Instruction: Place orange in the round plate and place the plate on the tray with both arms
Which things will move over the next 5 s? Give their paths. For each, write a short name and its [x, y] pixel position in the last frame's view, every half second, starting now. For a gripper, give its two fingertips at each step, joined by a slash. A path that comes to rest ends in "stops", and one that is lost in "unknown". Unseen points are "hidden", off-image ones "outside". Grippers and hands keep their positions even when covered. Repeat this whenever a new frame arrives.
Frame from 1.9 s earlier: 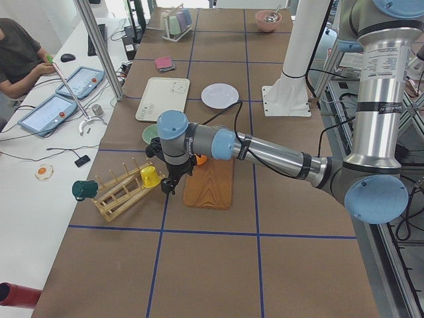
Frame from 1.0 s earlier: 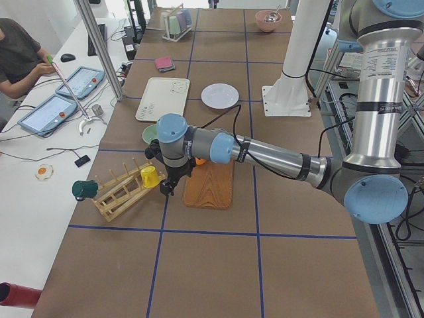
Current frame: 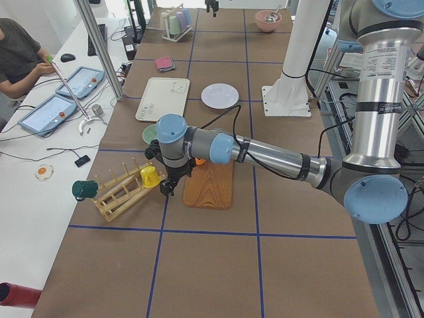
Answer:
orange: [199, 157] [199, 157] [199, 157] [199, 157] [199, 157] [199, 157] [199, 157] [199, 157] [200, 155] [199, 141] [201, 111]
robot's left gripper: [172, 194]/[188, 177] [173, 181]/[187, 165] [185, 159]/[195, 146] [196, 153]/[205, 141] [195, 156]/[203, 144] [193, 158]/[202, 146] [194, 161]/[202, 149] [195, 163]/[203, 151] [195, 165]/[202, 153] [196, 148]/[202, 137] [200, 115]/[203, 104]

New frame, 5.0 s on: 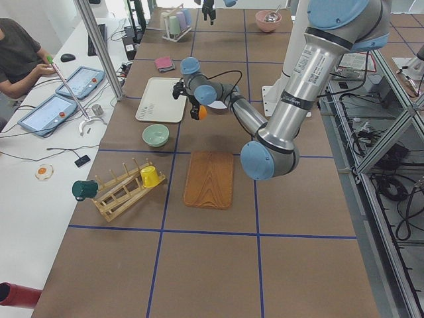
orange: [200, 112] [211, 100] [218, 93] [218, 94] [219, 94] [220, 95] stops
robot's left gripper: [198, 118]/[202, 107] [214, 102]/[217, 93] [215, 95]/[217, 87] [214, 97]/[217, 89] [218, 101]/[220, 93] [218, 101]/[221, 93] [219, 101]/[222, 94] [220, 101]/[223, 93] [219, 101]/[222, 92] [215, 97]/[220, 86] [204, 103]/[209, 91]
robot's right gripper: [211, 25]/[205, 21] [211, 26]/[205, 22] [211, 26]/[205, 22] [211, 26]/[205, 22] [211, 26]/[205, 22] [211, 26]/[205, 22] [210, 27]/[203, 23] [209, 27]/[203, 23] [209, 28]/[203, 24] [206, 36]/[201, 31] [210, 58]/[207, 53]

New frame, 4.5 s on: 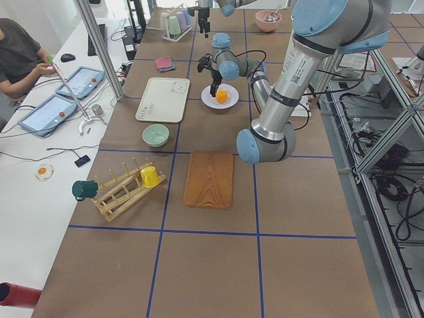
robot's left gripper: [214, 97]/[219, 86] [203, 103]/[209, 91] [190, 117]/[197, 105] [183, 126]/[191, 113] stops
robot's right gripper: [206, 37]/[201, 33] [211, 60]/[208, 55] [219, 73]/[217, 71] [218, 74]/[218, 76] [218, 76]/[220, 79] [217, 74]/[220, 79] [217, 74]/[221, 80] [216, 76]/[221, 82] [218, 80]/[222, 85] [219, 82]/[222, 85] [222, 82]/[225, 86]

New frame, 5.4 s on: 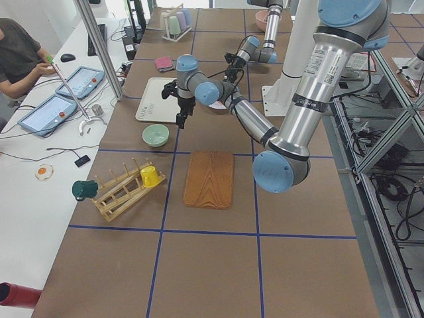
orange: hidden [222, 97] [222, 97] hidden hidden hidden [165, 89] [165, 90] [166, 92] stops
round white plate: [220, 96] [220, 96] [219, 96] [213, 91] [207, 87] [192, 86] [173, 88] [167, 90] [167, 92] stops
robot's right gripper: [223, 83]/[225, 87] [224, 87]/[224, 88] [223, 87]/[224, 88] [222, 84]/[222, 85] [216, 78]/[216, 79] [195, 79]/[195, 80] [179, 81]/[179, 81] [178, 83]/[178, 84] [178, 84]/[179, 85] [179, 80]/[184, 87] [191, 75]/[197, 83]

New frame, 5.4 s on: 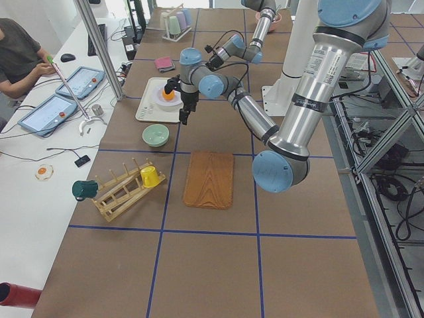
robot's left gripper: [185, 124]/[193, 112] [181, 126]/[191, 114] [177, 131]/[189, 121] [173, 152]/[187, 141] [172, 166]/[187, 153] [172, 172]/[187, 159] [170, 184]/[184, 169] [175, 188]/[188, 171] [174, 184]/[187, 168] [173, 182]/[186, 165] [176, 188]/[189, 171]
robot's right gripper: [197, 77]/[200, 80] [187, 65]/[188, 63] [186, 41]/[182, 36] [198, 26]/[193, 21] [204, 24]/[199, 19] [201, 13]/[196, 8] [204, 7]/[199, 2] [206, 7]/[201, 2] [206, 10]/[202, 5] [207, 11]/[203, 7] [208, 12]/[204, 8]

